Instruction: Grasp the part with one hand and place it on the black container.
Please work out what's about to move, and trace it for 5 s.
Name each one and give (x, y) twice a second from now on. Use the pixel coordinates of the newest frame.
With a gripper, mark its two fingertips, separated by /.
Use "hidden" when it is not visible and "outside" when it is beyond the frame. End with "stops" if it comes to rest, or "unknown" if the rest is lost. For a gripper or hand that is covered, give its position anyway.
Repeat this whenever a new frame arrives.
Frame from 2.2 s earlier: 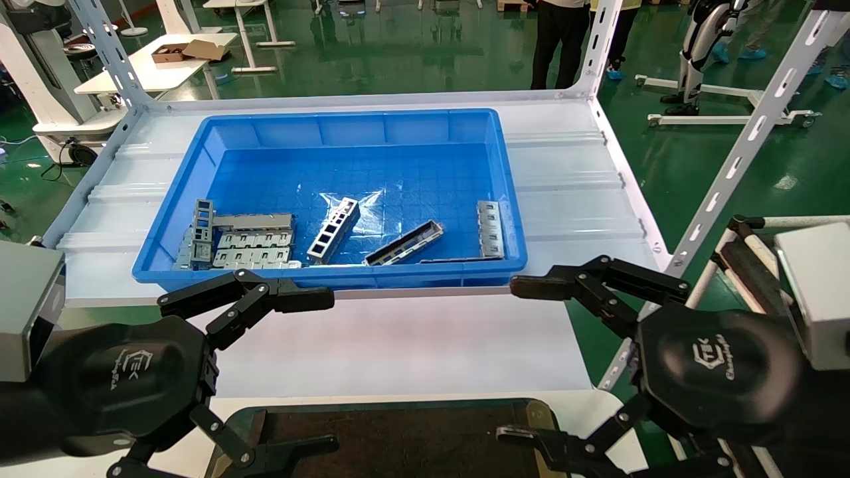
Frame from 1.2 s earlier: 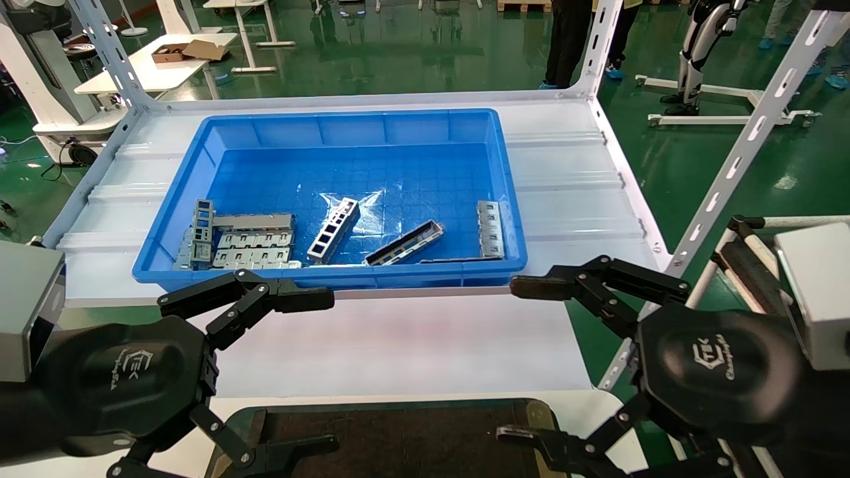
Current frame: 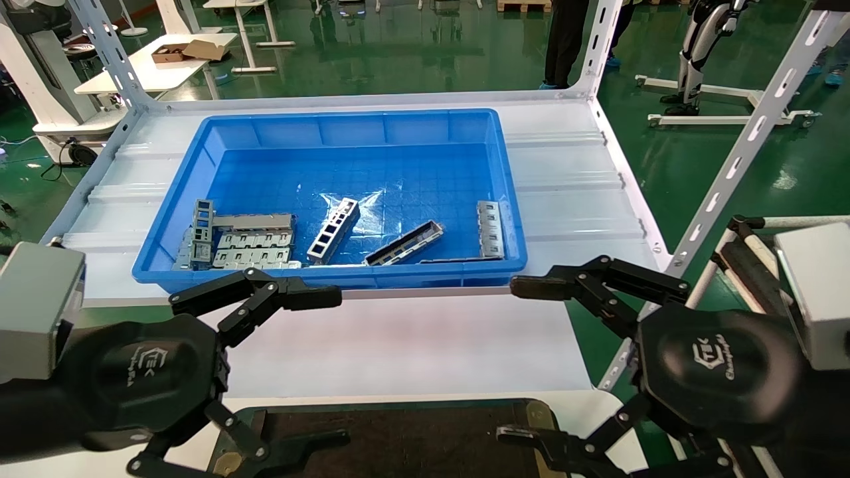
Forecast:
silver metal channel bracket: (405, 244) (405, 244) (405, 244) (405, 244) (405, 244) (406, 244) (407, 245) (407, 246) (406, 246) (404, 243) (408, 215)
robot's left gripper: (328, 418)/(323, 306) (363, 345)/(344, 262) (382, 261)/(356, 202) (397, 230)/(370, 183) (417, 222)/(389, 180) (418, 235)/(390, 197) (411, 242)/(383, 206) (412, 246)/(388, 214) (412, 239)/(397, 220) (413, 227)/(408, 222) (420, 195)/(418, 194)
robot's right gripper: (511, 435)/(511, 285) (511, 435)/(511, 285) (511, 435)/(511, 285) (511, 435)/(511, 285) (511, 435)/(511, 285) (511, 435)/(511, 285) (510, 435)/(510, 285) (503, 424)/(504, 291) (488, 390)/(490, 314) (482, 361)/(483, 338) (481, 353)/(482, 345)

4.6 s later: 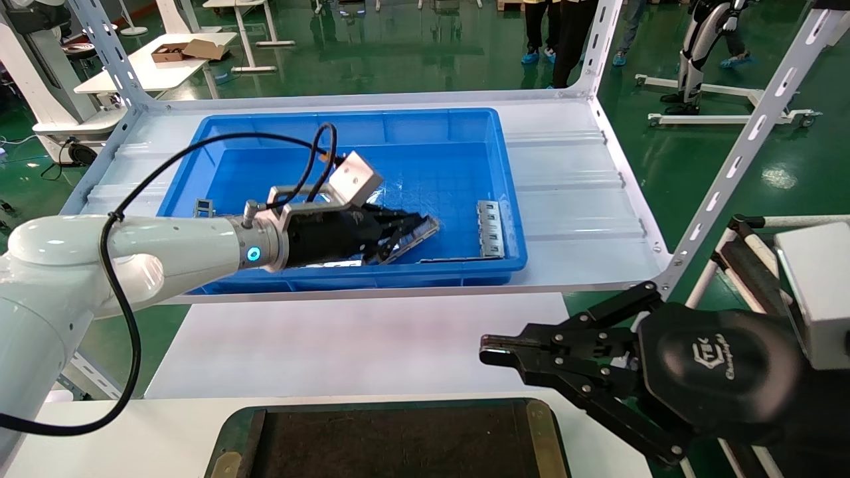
silver metal channel bracket: (404, 242) (409, 208) (412, 231) (419, 368) (411, 459) (396, 451) (391, 455) (390, 459) (389, 462) (389, 463) (402, 459)
robot's left gripper: (414, 223)/(411, 218) (421, 188)/(420, 186) (431, 184)/(429, 182) (425, 305)/(424, 302) (427, 437)/(426, 434) (397, 424)/(395, 423) (383, 426)/(382, 426) (379, 440)/(377, 440) (377, 446)/(375, 447) (377, 451)/(374, 451) (382, 450)/(370, 452)
robot's right gripper: (481, 358)/(482, 341) (481, 353)/(482, 346) (481, 353)/(482, 346) (481, 353)/(482, 346) (481, 353)/(482, 346) (481, 353)/(482, 346) (481, 353)/(482, 346) (481, 353)/(482, 346) (481, 353)/(482, 346) (481, 357)/(482, 342) (485, 382)/(487, 320)

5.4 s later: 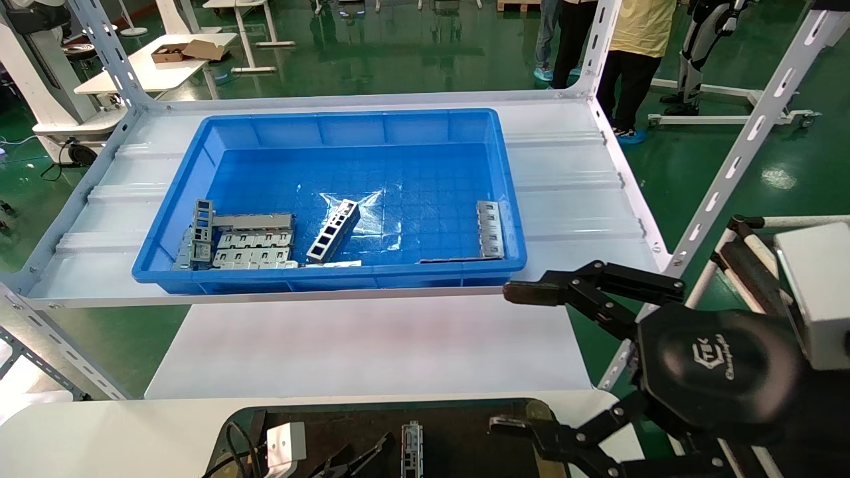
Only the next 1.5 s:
robot's left gripper: (382, 448)/(357, 452) (377, 463)/(339, 459) outside/(321, 475) outside/(302, 472)
robot's right gripper: (496, 411)/(498, 299) (508, 432)/(509, 287) stops

